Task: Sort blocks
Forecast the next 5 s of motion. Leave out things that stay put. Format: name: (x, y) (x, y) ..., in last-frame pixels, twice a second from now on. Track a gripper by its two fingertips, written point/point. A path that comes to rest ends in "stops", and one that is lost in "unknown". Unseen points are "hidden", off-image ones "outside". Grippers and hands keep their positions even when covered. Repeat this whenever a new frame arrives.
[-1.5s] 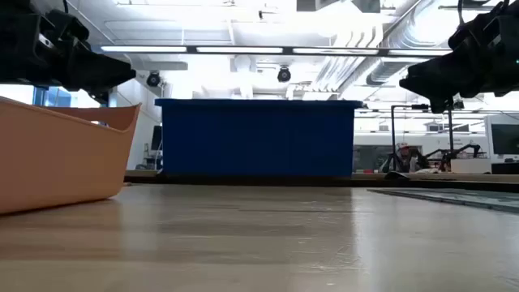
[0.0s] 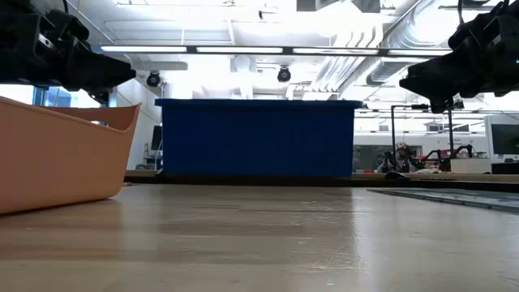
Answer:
orange plastic basket: (50, 151) (50, 151) (50, 151) (50, 151) (50, 151) (51, 151) (52, 151) (63, 126) (104, 105) (139, 117) (131, 135)
left gripper: (135, 75)/(131, 66) (138, 55)/(135, 46) (141, 36)/(138, 26) (127, 65)/(125, 55) (56, 95)/(60, 88) (5, 81)/(13, 77) (0, 109)/(0, 105) (32, 89)/(45, 88) (87, 83)/(98, 82) (155, 124)/(164, 120) (179, 146)/(185, 142)

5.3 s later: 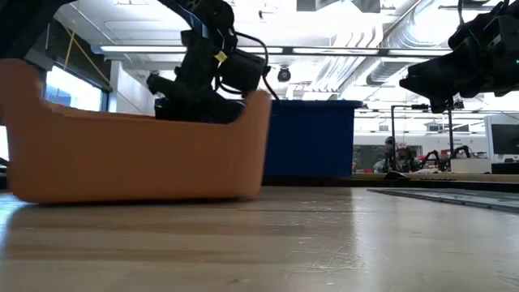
orange plastic basket: (134, 145) (145, 147) (152, 148) (152, 148) (152, 148) (152, 148) (154, 150) (157, 153) (161, 153) (161, 153) (171, 151)
left gripper: (187, 156)/(193, 151) (155, 98)/(165, 85) (91, 67)/(105, 46) (38, 76)/(54, 56) (73, 72)/(84, 59) (137, 84)/(146, 76) (153, 123)/(160, 120) (202, 123)/(206, 120) (246, 100)/(250, 95) (210, 120)/(215, 116) (213, 148)/(220, 145)
right gripper: (399, 84)/(408, 69) (399, 82)/(408, 70) (399, 68)/(410, 53) (402, 50)/(408, 30) (381, 47)/(380, 27) (315, 74)/(316, 56) (313, 146)/(308, 135) (315, 153)/(308, 143) (337, 137)/(331, 125) (349, 117)/(342, 105) (358, 114)/(353, 103)

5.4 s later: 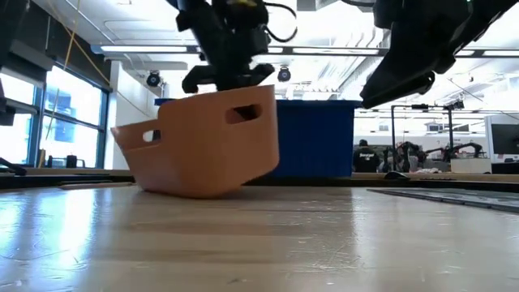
orange plastic basket: (200, 142) (223, 136) (234, 134) (225, 134) (212, 135) (189, 135) (163, 136) (152, 136) (153, 136) (162, 130) (173, 122)
left gripper: (237, 123)/(245, 122) (258, 110)/(272, 106) (219, 97)/(235, 93) (202, 97)/(214, 95) (225, 104)/(233, 101) (220, 91)/(227, 87) (208, 72)/(215, 68) (152, 36)/(169, 23) (111, 71)/(132, 64) (124, 70)/(137, 69) (146, 55)/(150, 58)
right gripper: (364, 108)/(360, 97) (361, 105)/(357, 91) (346, 95)/(338, 80) (327, 85)/(316, 68) (307, 78)/(296, 57) (309, 73)/(299, 56) (317, 68)/(309, 57) (332, 82)/(323, 70) (334, 85)/(325, 72) (335, 74)/(328, 59) (338, 59)/(333, 43)

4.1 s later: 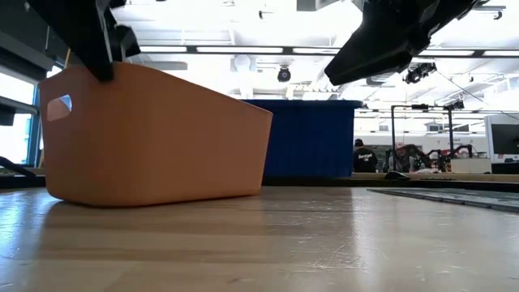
orange plastic basket: (153, 136) (164, 128) (175, 120) (187, 112) (192, 119) (183, 130) (177, 112) (170, 108) (169, 104) (166, 94) (164, 74)
green block: hidden hidden hidden hidden hidden hidden (139, 186) (93, 183) (54, 187) (49, 189) (47, 189)
teal block: hidden hidden hidden hidden hidden hidden hidden hidden (139, 175) (132, 178) (109, 184)
left gripper: (105, 82)/(126, 78) (128, 67)/(139, 67) (151, 52)/(153, 56) (174, 37)/(166, 45) (179, 55)/(171, 63) (179, 62)/(172, 70) (168, 47)/(162, 56) (160, 46)/(155, 55) (162, 44)/(156, 53) (160, 36)/(155, 45) (154, 19)/(150, 26)
right gripper: (333, 85)/(324, 71) (336, 71)/(329, 56) (338, 57)/(334, 40) (341, 42)/(338, 24) (341, 42)/(338, 24) (341, 43)/(339, 24) (344, 42)/(343, 21) stops

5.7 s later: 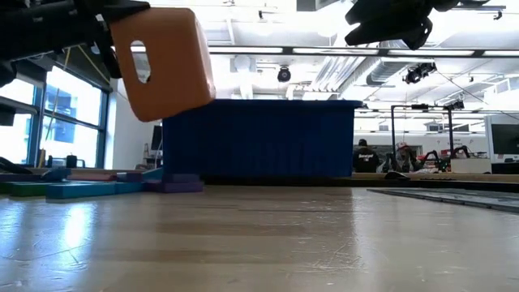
orange plastic basket: (163, 63) (161, 49) (178, 59) (215, 79) (277, 113) (305, 138) (307, 142) (310, 142) (336, 94) (362, 24) (393, 63)
left gripper: (150, 6)/(146, 14) (142, 0)/(138, 0) (172, 0)/(167, 8) (229, 33)/(224, 30) (277, 101)/(275, 93) (297, 128)/(296, 120) (297, 94)/(269, 96) outside outside outside outside
right gripper: (345, 41)/(345, 19) (345, 41)/(345, 19) (343, 41)/(341, 22) outside outside (381, 31)/(388, 24) (352, 78)/(341, 89) (362, 136)/(355, 126) (340, 75)/(337, 67) (338, 18)/(342, 12) (361, 57)/(365, 53)

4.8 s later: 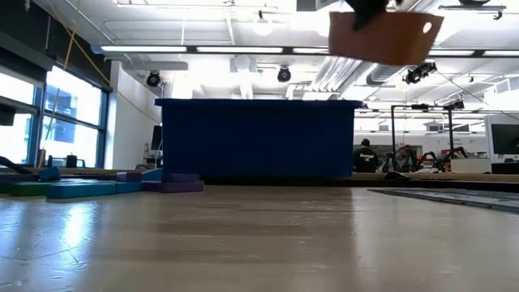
orange plastic basket: (384, 37) (405, 102) (406, 144) (401, 152) stops
left gripper: outside (212, 54)/(204, 51) (216, 74)/(219, 69) (216, 75)/(220, 71) (216, 75)/(219, 71) (215, 75)/(219, 70) (214, 75)/(218, 70) (212, 75)/(217, 70) (211, 73)/(216, 69) outside outside
right gripper: (355, 30)/(359, 25) (371, 98)/(375, 94) (373, 143)/(377, 140) (368, 147)/(375, 144) (364, 129)/(372, 129) (369, 127)/(377, 126) (371, 134)/(379, 134) (377, 120)/(386, 119) (384, 100)/(393, 98) (376, 57)/(385, 54) (364, 16)/(370, 10)

